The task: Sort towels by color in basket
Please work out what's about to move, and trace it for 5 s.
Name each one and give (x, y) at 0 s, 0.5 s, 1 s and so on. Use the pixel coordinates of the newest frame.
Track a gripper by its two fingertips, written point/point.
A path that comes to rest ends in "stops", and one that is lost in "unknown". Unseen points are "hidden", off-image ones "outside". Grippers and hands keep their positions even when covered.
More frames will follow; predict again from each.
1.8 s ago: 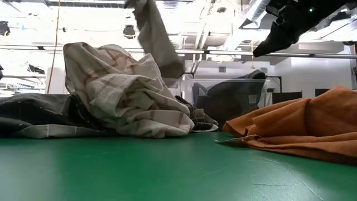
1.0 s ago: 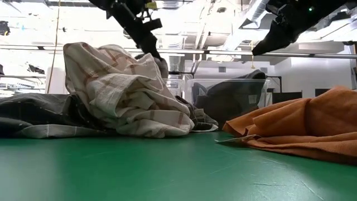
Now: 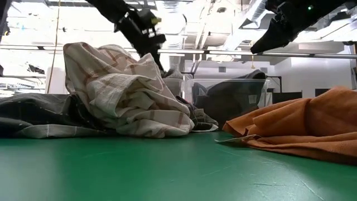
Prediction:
cream plaid towel: (126, 93) (126, 93) (126, 93) (126, 93) (126, 94) (130, 85) (137, 61) (144, 37) (118, 20) (137, 17) (150, 15)
robot's left gripper: (163, 73)/(163, 73) (152, 97)/(152, 97) (151, 96)/(150, 96) (151, 56)/(151, 57) (133, 53)/(127, 46) (139, 102)/(131, 105) (156, 42)/(156, 42) outside outside outside outside
robot's right gripper: (250, 50)/(251, 51) (251, 48)/(251, 50) (251, 48)/(251, 50) (250, 48)/(250, 49) (248, 44)/(248, 46) (248, 43)/(248, 45) (248, 44)/(249, 46) (248, 43)/(248, 45) (243, 44)/(243, 46) (240, 45)/(240, 47) (240, 45)/(240, 47)

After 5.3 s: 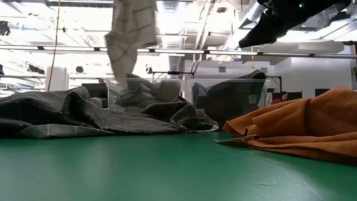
cream plaid towel: (132, 19) (136, 17) (132, 27) (139, 50) (155, 49) (165, 53) (152, 61) (145, 75) (141, 90) (141, 88) (140, 85)
robot's left gripper: outside outside outside outside outside (175, 1)/(175, 1) (148, 29)/(149, 29) (142, 69)/(142, 69) (147, 90)/(147, 90) (139, 102)/(139, 101) (142, 78)/(144, 75)

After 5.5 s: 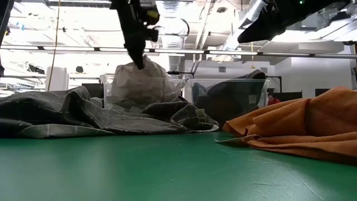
cream plaid towel: (139, 83) (139, 84) (138, 84) (138, 84) (138, 84) (138, 85) (137, 87) (136, 89) (136, 91) (138, 89) (139, 88)
robot's left gripper: (141, 70)/(141, 69) (121, 90)/(118, 90) (131, 60)/(128, 58) (148, 53)/(149, 53) (154, 73)/(157, 72) (163, 80)/(166, 79) (168, 79)/(168, 79) (146, 78)/(146, 78) (138, 103)/(138, 103) (145, 95)/(142, 94) (143, 74)/(139, 72)

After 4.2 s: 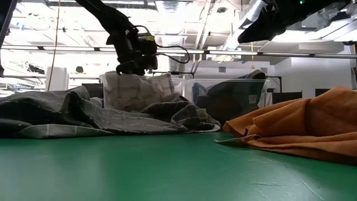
robot's left gripper: (142, 103)/(141, 102) (148, 82)/(145, 81) (136, 68)/(132, 65) (133, 90)/(130, 88) (126, 108)/(123, 106) (133, 71)/(131, 69) (157, 96)/(156, 95) (159, 86)/(158, 84) (144, 52)/(140, 47) (80, 79)/(67, 74) (85, 104)/(75, 103)

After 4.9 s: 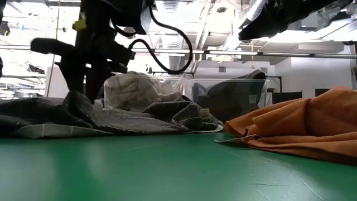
dark gray checked towel: (98, 117) (117, 104) (150, 89) (178, 73) (194, 61) (209, 56) (219, 50) (223, 50) (230, 69) (228, 80) (228, 81)
robot's left gripper: (83, 101)/(71, 101) (103, 94)/(103, 94) (161, 22)/(161, 22) (176, 3)/(176, 3) outside outside outside outside (141, 10)/(142, 5) (142, 11)/(142, 7) (147, 18)/(148, 14)
robot's right gripper: (238, 35)/(238, 38) (238, 35)/(238, 38) (214, 24)/(215, 25) (175, 2)/(182, 5) (166, 8)/(174, 11) (176, 8)/(177, 9) outside (211, 12)/(212, 12) (222, 67)/(223, 66) (213, 83)/(214, 83) (210, 90)/(212, 91)

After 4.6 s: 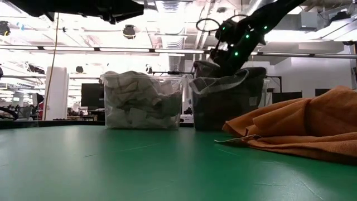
dark gray checked towel: (228, 81) (229, 81) (230, 81) (231, 80) (233, 75) (234, 68) (234, 73) (234, 77) (234, 71) (233, 74) (231, 80)
robot's left gripper: (143, 11)/(143, 8) (147, 20)/(148, 16) (147, 24)/(147, 17) (146, 29)/(146, 22) (145, 31)/(146, 27) (145, 33)/(145, 30) (145, 34)/(145, 31) (145, 31)/(145, 27) stops
robot's right gripper: (212, 90)/(212, 90) (210, 88)/(213, 90) (216, 90)/(220, 92) (216, 90)/(221, 92) (220, 81)/(223, 83) (223, 60)/(226, 61) (225, 55)/(229, 57) (226, 91)/(229, 92) (228, 43)/(232, 47) (236, 55)/(240, 57) (227, 101)/(230, 102)

